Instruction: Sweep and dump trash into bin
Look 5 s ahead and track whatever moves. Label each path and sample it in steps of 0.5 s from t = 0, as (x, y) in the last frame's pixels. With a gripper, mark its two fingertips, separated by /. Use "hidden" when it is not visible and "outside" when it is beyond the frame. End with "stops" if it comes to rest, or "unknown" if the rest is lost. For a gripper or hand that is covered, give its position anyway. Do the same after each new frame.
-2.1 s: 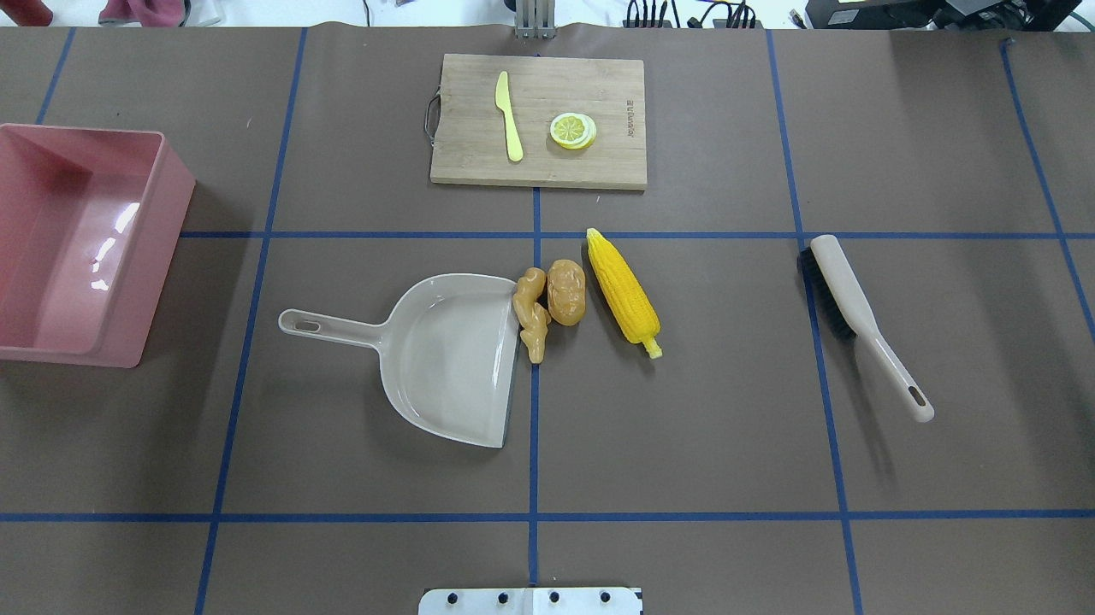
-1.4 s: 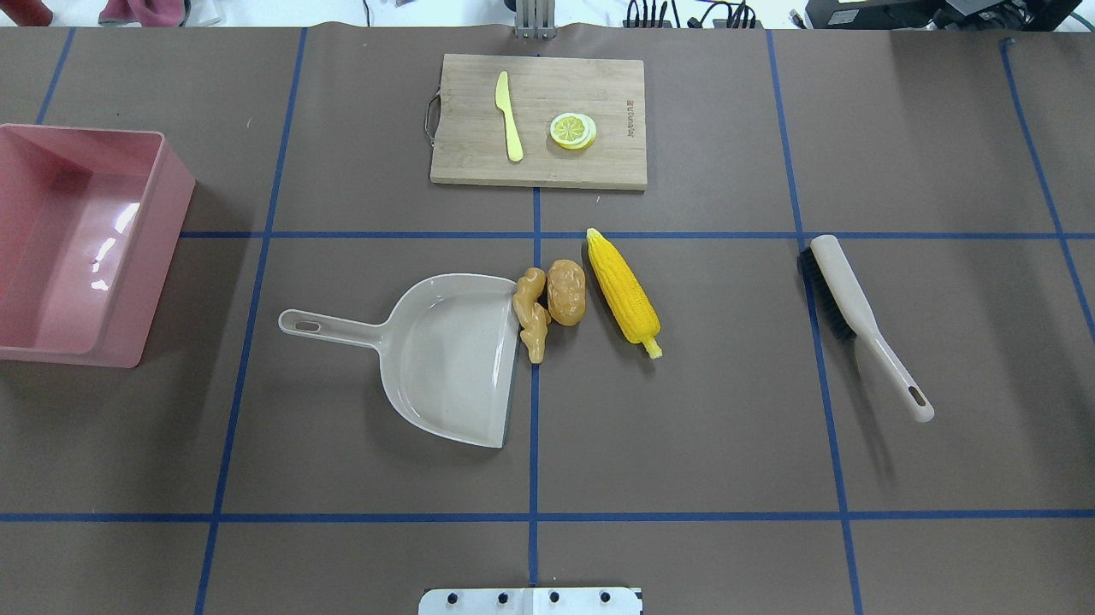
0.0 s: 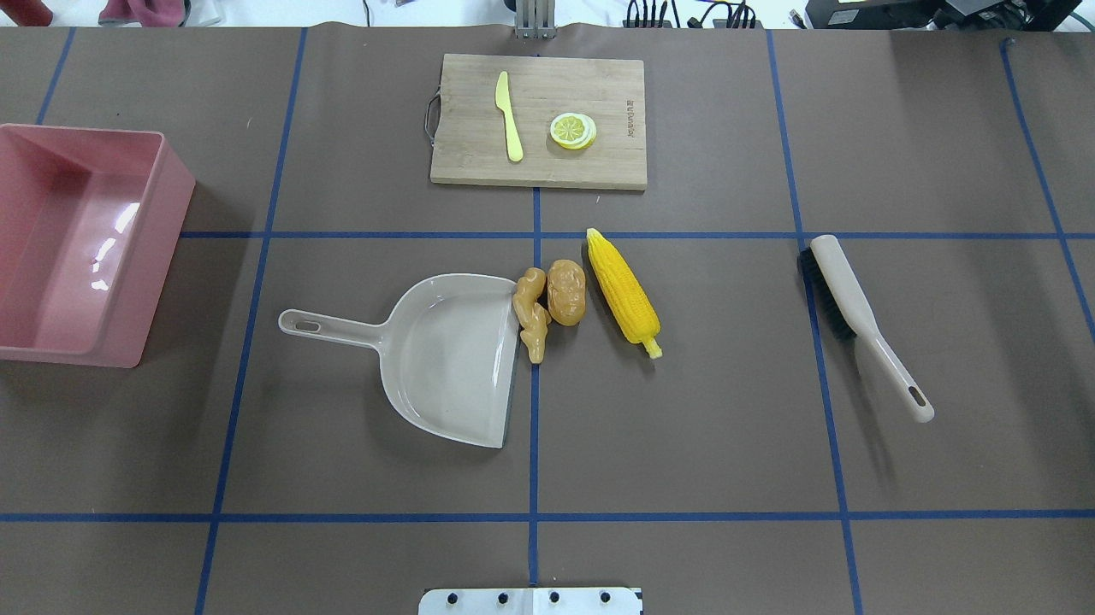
beige hand brush with black bristles: (857, 316) (857, 316) (857, 316) (857, 316) (857, 316) (857, 316) (857, 316) (856, 317) (859, 309) (879, 275) (837, 269)
robot's left gripper: outside outside (102, 192)/(146, 231) (243, 206)/(274, 255) (298, 241)/(324, 298) (305, 255)/(303, 325) (292, 289)/(282, 357) (331, 311)/(320, 375) (352, 303)/(342, 365) stops
robot's right gripper: outside outside outside (991, 256)/(1053, 247) (901, 351)/(956, 330) (882, 398)/(935, 374) (871, 398)/(923, 375) (855, 388)/(890, 375) (868, 383)/(883, 377) (890, 347)/(908, 343) (838, 339)/(857, 336)

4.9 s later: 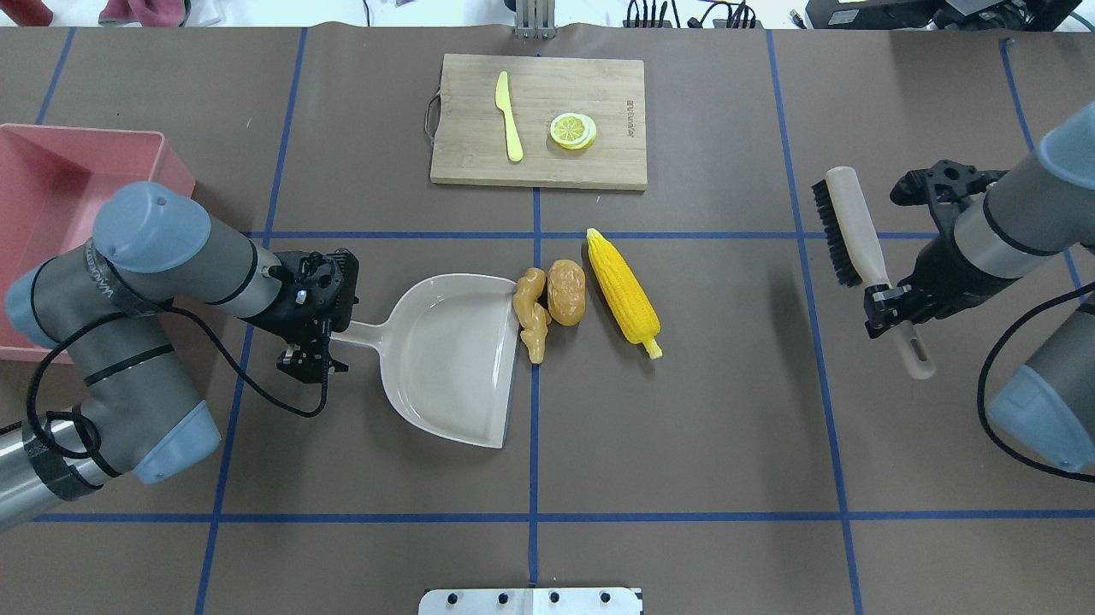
beige dustpan: (431, 354) (431, 354) (431, 354) (431, 354) (429, 342) (429, 331) stops
beige hand brush with black bristles: (866, 260) (774, 288) (727, 285) (691, 297) (643, 313) (604, 329) (580, 340) (561, 349) (545, 355) (520, 357) (495, 355)
yellow corn cob: (623, 292) (623, 292) (623, 292) (623, 292) (613, 295) (583, 302) (558, 310) (536, 317) (514, 320) (486, 322) (465, 318)
brown potato: (566, 292) (566, 292) (566, 292) (566, 292) (564, 293) (547, 296) (521, 301) (498, 303) (475, 305) (452, 300) (435, 296)
tan ginger root: (530, 313) (530, 313) (530, 313) (530, 313) (524, 313) (512, 312) (488, 321) (466, 334) (447, 340) (432, 352) (424, 359)
robot's left gripper: (355, 304)/(344, 366) (353, 303)/(343, 364) (349, 305)/(340, 364) (348, 317)/(344, 358) stops
robot's right gripper: (866, 334)/(885, 332) (771, 363)/(791, 360) (732, 350)/(751, 345) (705, 349)/(724, 343) (672, 365)/(690, 359) (625, 387)/(644, 381) (605, 405)/(624, 399) (581, 417)/(600, 412) (550, 425)/(570, 421) (514, 430)/(534, 429) (484, 428)/(504, 428)

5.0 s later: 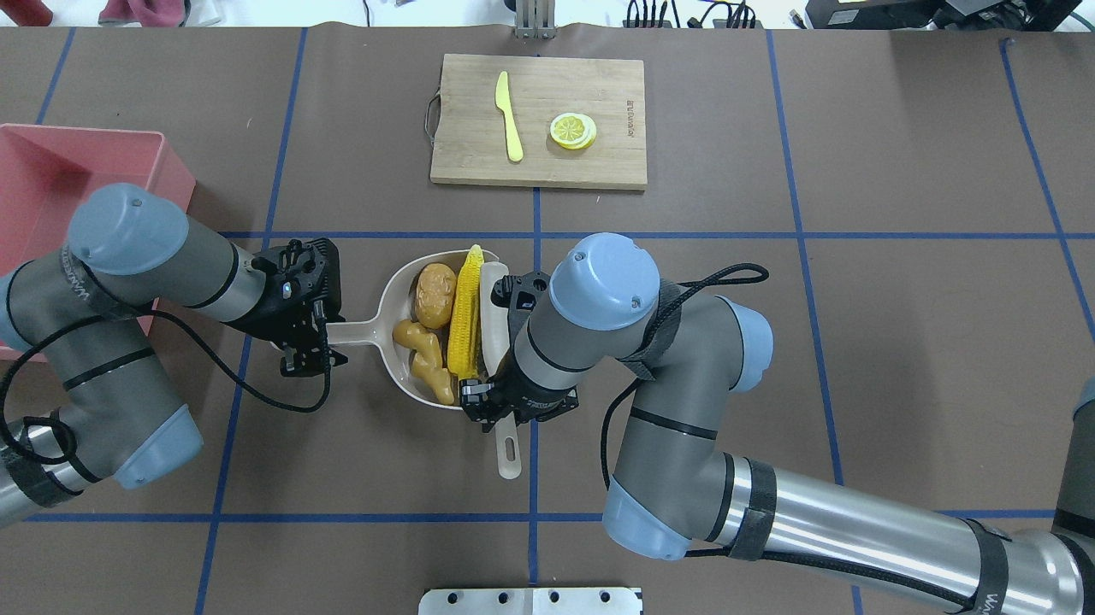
beige dustpan: (429, 331) (429, 331) (429, 328) (431, 327) (436, 326) (427, 302) (337, 241) (145, 180) (30, 181) (0, 198) (0, 217)
beige hand brush with black bristles: (495, 355) (500, 350) (539, 337) (605, 293) (688, 231) (825, 209) (924, 260) (958, 285) (966, 291) (959, 296) (948, 300)
yellow corn cob: (465, 318) (469, 317) (479, 321) (482, 320) (486, 318) (478, 290) (390, 229) (198, 166) (43, 174) hidden hidden
brown potato: (435, 296) (435, 295) (436, 294) (440, 293) (443, 290) (434, 268) (342, 210) (146, 153) hidden hidden hidden
tan ginger root: (424, 359) (425, 358) (426, 355) (429, 354) (433, 352) (429, 332) (346, 275) (158, 218) hidden hidden hidden
robot's left gripper: (341, 322)/(343, 361) (342, 329)/(344, 355) (342, 332)/(343, 354) (345, 331)/(346, 353) (348, 329)/(349, 351) (352, 322)/(355, 344) (256, 272)/(261, 294) (53, 231)/(63, 251) outside outside outside
robot's right gripper: (484, 428)/(504, 428) (481, 422)/(501, 423) (525, 409)/(545, 412) (577, 366)/(597, 370) (679, 306)/(699, 308) (830, 279)/(849, 276) (927, 327)/(948, 325) (964, 356)/(984, 355) (970, 360)/(988, 359) (959, 356)/(977, 355) (951, 358)/(969, 357)

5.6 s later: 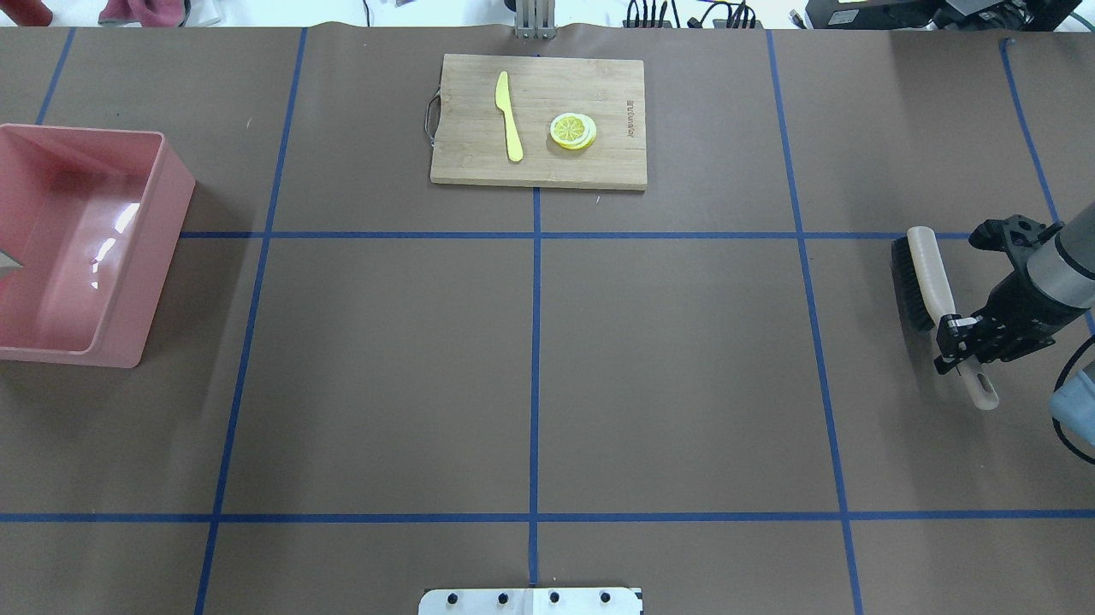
beige dustpan: (0, 239) (0, 246) (0, 239) (0, 215) (65, 195) (287, 254) (400, 333) (430, 322) stops
brown potato: hidden (86, 208) (73, 193) (100, 195) hidden hidden hidden hidden hidden hidden (104, 195)
tan ginger root: hidden (84, 265) (88, 279) (90, 310) (91, 314) (91, 314) (91, 314) hidden hidden hidden (91, 314)
robot's left gripper: outside outside outside outside outside (198, 239)/(194, 264) (313, 308)/(308, 331) (348, 306)/(345, 328) (357, 296)/(352, 335) (328, 245)/(323, 309) (148, 194)/(162, 256)
robot's right gripper: (935, 370)/(953, 371) (929, 378)/(952, 380) (918, 375)/(971, 378) (919, 335)/(980, 338) (1001, 216)/(1068, 223) outside outside outside outside stops

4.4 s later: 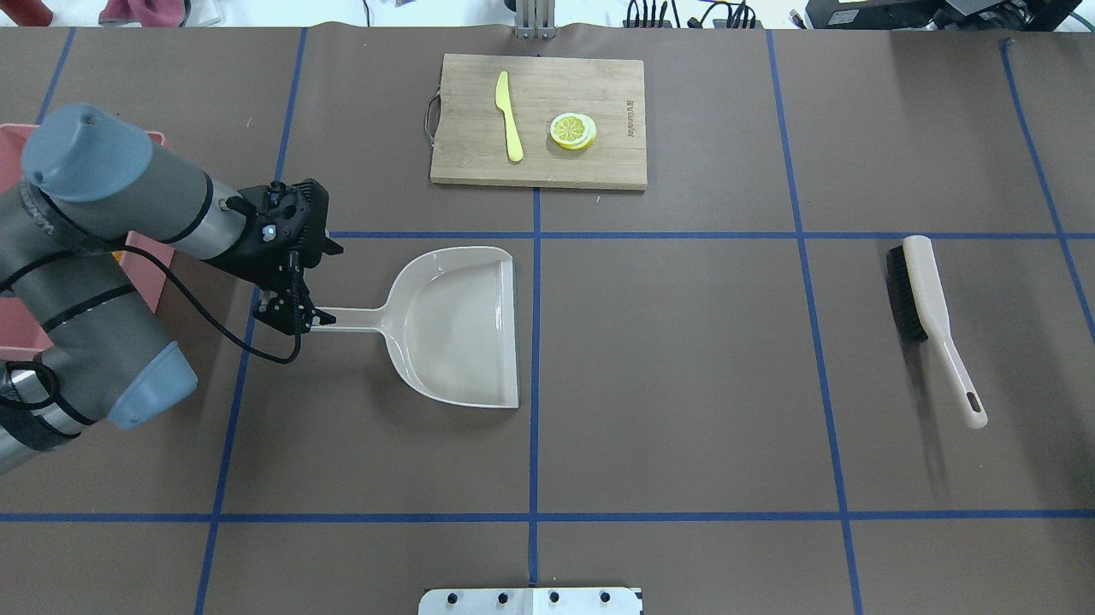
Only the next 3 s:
robot's left gripper: (338, 255)/(331, 319) (186, 198)/(195, 260) outside outside outside outside outside

